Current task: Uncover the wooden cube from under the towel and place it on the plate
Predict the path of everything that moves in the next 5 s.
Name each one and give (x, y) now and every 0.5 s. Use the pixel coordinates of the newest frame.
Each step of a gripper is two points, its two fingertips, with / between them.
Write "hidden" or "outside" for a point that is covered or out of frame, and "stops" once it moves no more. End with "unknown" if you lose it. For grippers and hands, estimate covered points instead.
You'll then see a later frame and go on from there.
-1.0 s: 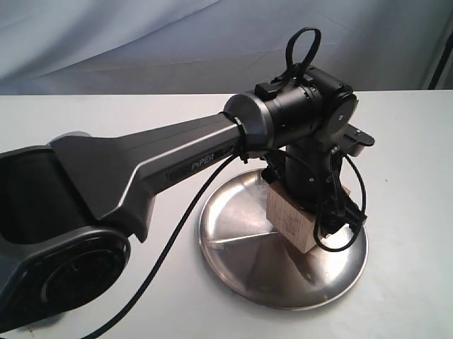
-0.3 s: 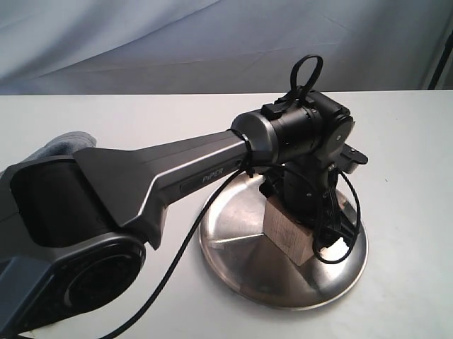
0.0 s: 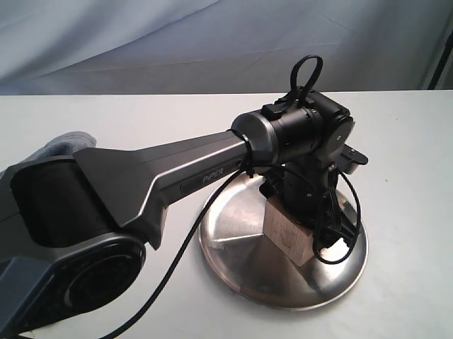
robot's left gripper: (284, 213)/(325, 248) (283, 213)/(325, 248) (285, 198)/(333, 233) (292, 174)/(344, 208) (326, 178)/(331, 181) (306, 163)/(306, 163) (258, 107)/(259, 107) (213, 113)/(213, 113) (128, 131)/(128, 131) (13, 158)/(14, 158) outside

